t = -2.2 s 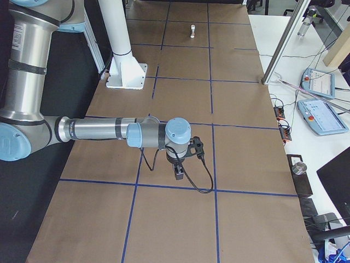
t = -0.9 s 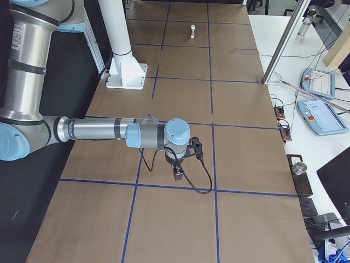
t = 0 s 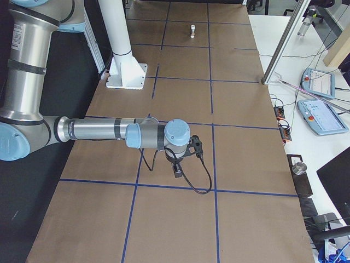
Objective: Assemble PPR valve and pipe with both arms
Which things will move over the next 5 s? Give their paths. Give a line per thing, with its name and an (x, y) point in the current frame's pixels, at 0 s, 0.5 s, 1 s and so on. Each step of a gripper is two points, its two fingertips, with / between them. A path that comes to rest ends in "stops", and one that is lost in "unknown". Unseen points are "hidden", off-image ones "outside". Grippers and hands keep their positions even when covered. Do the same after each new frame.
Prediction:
white PPR pipe and valve piece: (192, 31) (192, 31) (192, 31) (192, 31) (192, 31) (192, 31) (193, 31) (193, 31) (193, 34) (193, 41) (192, 49)
robot's left gripper: outside/(187, 2) (191, 9)/(189, 12) (189, 20)/(189, 25) (190, 25)/(189, 30) (190, 27)/(189, 31) (191, 27)/(190, 32) (191, 28)/(190, 32) (191, 29)/(191, 31) (193, 29)/(192, 31) (195, 32)/(194, 33) (188, 48)/(187, 50)

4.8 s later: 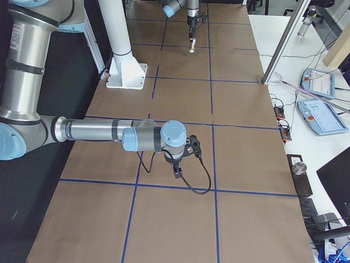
white PPR pipe and valve piece: (192, 45) (191, 56) (189, 67) (187, 74) stops
robot's left gripper: (192, 42)/(191, 44) (185, 58)/(185, 60) (186, 69)/(186, 72) (186, 71)/(185, 74) (186, 71)/(185, 74) (187, 70)/(186, 73) (187, 66)/(185, 73) (185, 59)/(184, 65) (184, 55)/(182, 61) stops
robot's right gripper: (171, 155)/(177, 173) (172, 154)/(178, 172) (172, 153)/(178, 171) (172, 154)/(177, 172) (173, 153)/(177, 171) (176, 150)/(180, 169) (175, 151)/(179, 169) (175, 147)/(178, 164) (182, 138)/(183, 153) (187, 138)/(187, 153) (186, 140)/(186, 154)

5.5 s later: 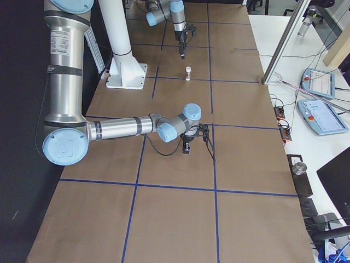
robot's left gripper: (184, 55)/(183, 61) (184, 55)/(183, 60) (185, 52)/(183, 57) (184, 44)/(183, 49) (183, 41)/(182, 46) stops
robot's right gripper: (185, 142)/(185, 153) (185, 143)/(185, 147) (190, 107)/(189, 112) (187, 69)/(186, 73) (188, 60)/(186, 64) (187, 62)/(185, 65) (187, 63)/(186, 66) (188, 63)/(186, 66) (188, 63)/(186, 66) (188, 64)/(186, 67) (189, 61)/(185, 69)

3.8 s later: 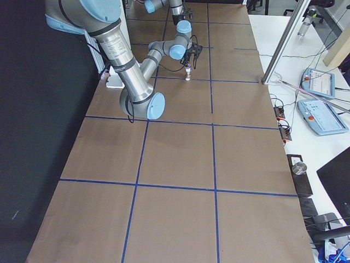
robot's left gripper: (183, 41)/(181, 46) (183, 41)/(181, 45) (183, 41)/(181, 45) (183, 41)/(181, 45) (181, 38)/(180, 43) (185, 29)/(181, 35) (190, 15)/(186, 20) (192, 2)/(188, 6) outside/(185, 1) outside/(183, 1) outside
robot's right gripper: (188, 63)/(186, 66) (188, 64)/(186, 67) (189, 63)/(185, 69) (190, 60)/(185, 69) (192, 61)/(186, 71) (192, 84)/(188, 97) (191, 121)/(191, 137) (187, 156)/(189, 175) (184, 163)/(186, 182) (184, 157)/(188, 175) (183, 152)/(188, 170)

